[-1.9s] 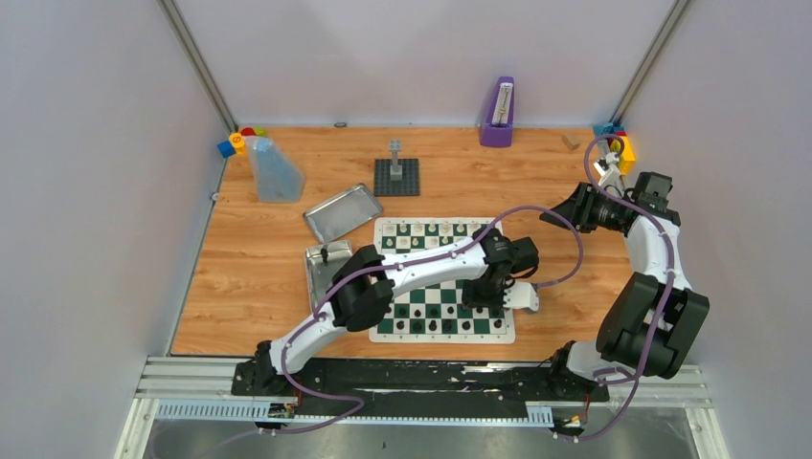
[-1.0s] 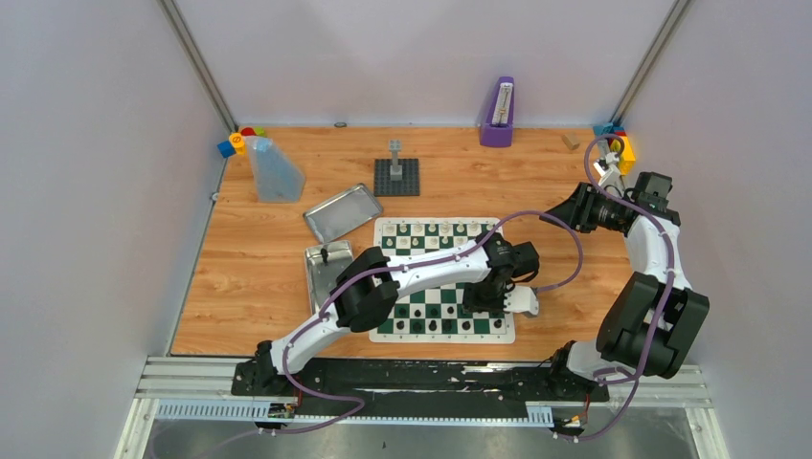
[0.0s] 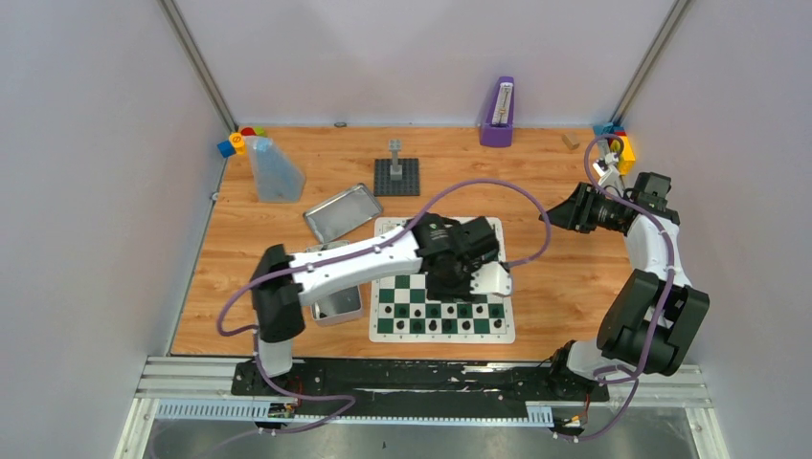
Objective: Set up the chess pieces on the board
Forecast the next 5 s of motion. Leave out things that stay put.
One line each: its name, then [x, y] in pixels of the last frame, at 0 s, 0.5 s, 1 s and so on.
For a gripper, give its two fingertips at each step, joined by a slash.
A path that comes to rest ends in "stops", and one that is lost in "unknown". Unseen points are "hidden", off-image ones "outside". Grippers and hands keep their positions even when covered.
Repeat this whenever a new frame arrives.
open metal tin: [334, 287] [334, 287] [333, 286] [330, 277] [327, 268] stops
robot's left gripper: [443, 279]/[441, 298] [341, 263]/[348, 274] [310, 264]/[321, 274] [314, 250]/[325, 262] [320, 239]/[332, 251] [309, 238]/[324, 250] [308, 234]/[322, 248] [309, 234]/[321, 248] [316, 233]/[324, 245] [319, 243]/[325, 253] [312, 242]/[319, 255]

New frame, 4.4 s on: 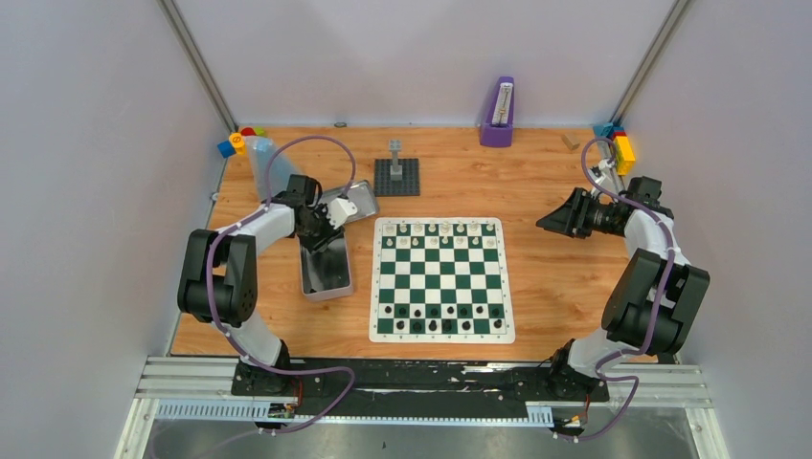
robot's left gripper: [318, 239]/[324, 250] [314, 243]/[321, 255] [306, 244]/[313, 258] [300, 250]/[304, 262] [295, 244]/[298, 258] [293, 240]/[297, 257] [293, 245]/[295, 251] [304, 246]/[305, 248] [316, 242]/[322, 253] stops

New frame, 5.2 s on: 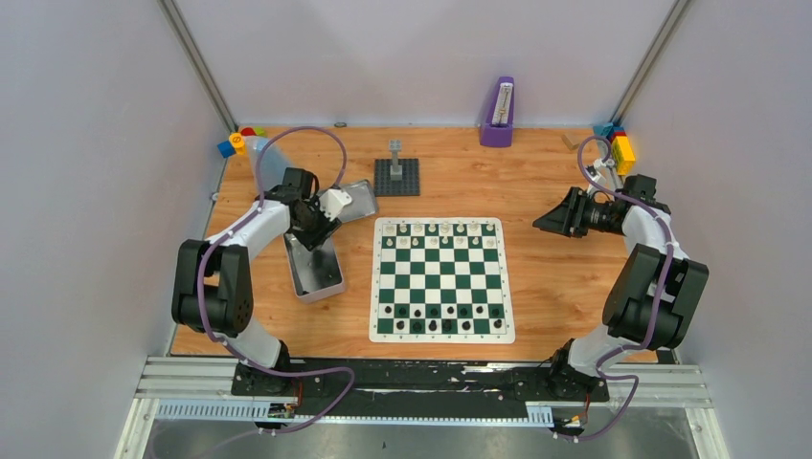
robot's left gripper: [311, 234]/[321, 246] [312, 232]/[320, 246] [311, 232]/[317, 247] [307, 234]/[311, 244] [307, 237]/[309, 242] [311, 242]/[313, 246] [367, 228]/[368, 232] [415, 230]/[416, 234] [420, 232]/[421, 237] [420, 232]/[422, 236] [418, 226]/[422, 239]
robot's right gripper: [535, 223]/[541, 225] [535, 223]/[541, 225] [534, 224]/[540, 226] [534, 224]/[540, 227] [534, 224]/[540, 227] [532, 222]/[537, 225] [485, 214]/[488, 209] [449, 222]/[450, 215] [426, 227]/[428, 221] [421, 230]/[422, 227] [422, 228]/[422, 227]

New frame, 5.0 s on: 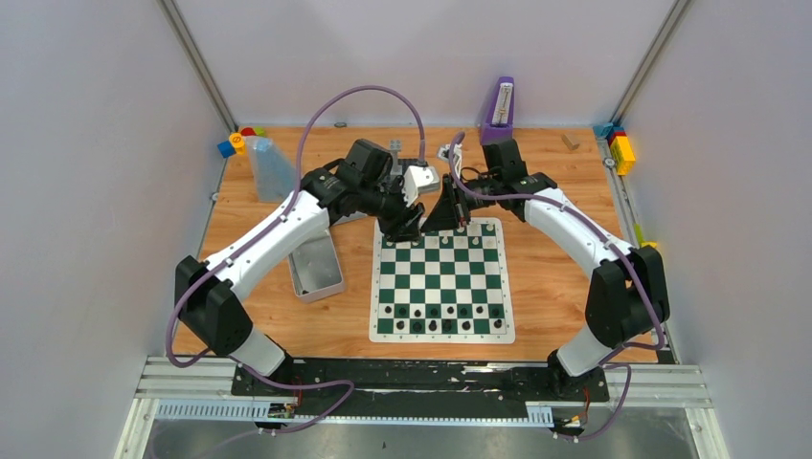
robot's left gripper: [418, 224]/[423, 240] [357, 202]/[375, 228] [316, 195]/[343, 211] [317, 193]/[344, 209] [318, 194]/[345, 210] [319, 194]/[345, 210] [319, 195]/[345, 211] [318, 194]/[345, 211] [303, 227]/[326, 249] [274, 245]/[299, 264] [284, 263]/[302, 274]
robot's right gripper: [422, 228]/[422, 227] [417, 244]/[418, 242] [389, 310]/[388, 307] [384, 320]/[384, 316] [386, 324]/[385, 321] [387, 326]/[386, 323] [386, 327]/[385, 324] [386, 331]/[385, 312] [400, 249]/[406, 228] [439, 254]/[448, 241] [444, 261]/[452, 249]

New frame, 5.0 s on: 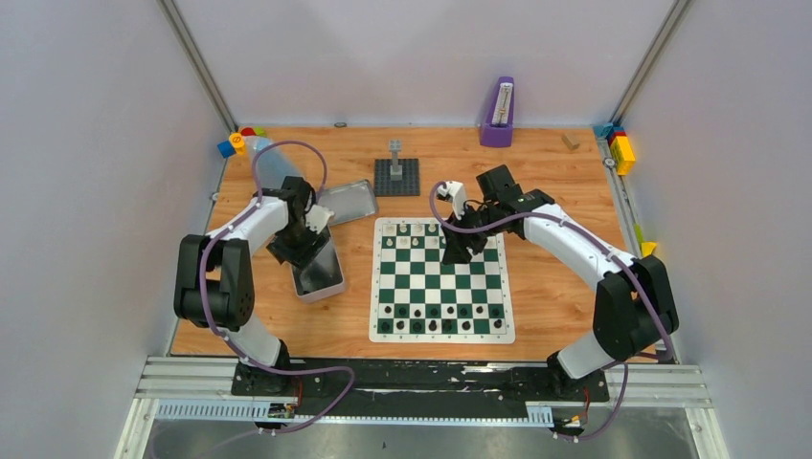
open metal tin: [315, 264] [317, 271] [316, 281] [326, 276] stops
robot's left gripper: [284, 263]/[303, 274] [292, 265]/[298, 269] [308, 263]/[309, 265] [326, 241]/[326, 254] [308, 236]/[315, 255] [300, 264]/[306, 282] [294, 257]/[300, 275] [293, 258]/[299, 276] [294, 258]/[298, 271] [299, 259]/[301, 265] [303, 267]/[303, 268]

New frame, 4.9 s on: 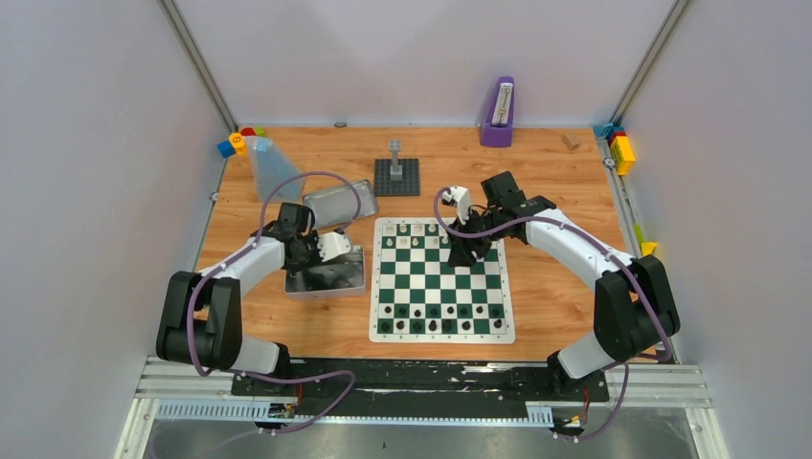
robot's left gripper: [302, 262]/[302, 264] [307, 274]/[308, 275] [342, 237]/[343, 237] [435, 257]/[435, 257] [464, 277]/[464, 277] [468, 279]/[468, 279] [467, 284]/[467, 285] [465, 284]/[464, 290] [462, 274]/[459, 289] [420, 232]/[421, 250] [367, 227]/[374, 243]
robot's right gripper: [449, 264]/[457, 253] [449, 265]/[456, 254] [465, 247]/[472, 240] [495, 226]/[504, 220] [501, 233]/[509, 228] [500, 233]/[509, 228] [500, 233]/[509, 228] [499, 233]/[508, 228] [496, 235]/[505, 230] [463, 267]/[471, 254] [454, 292]/[460, 277]

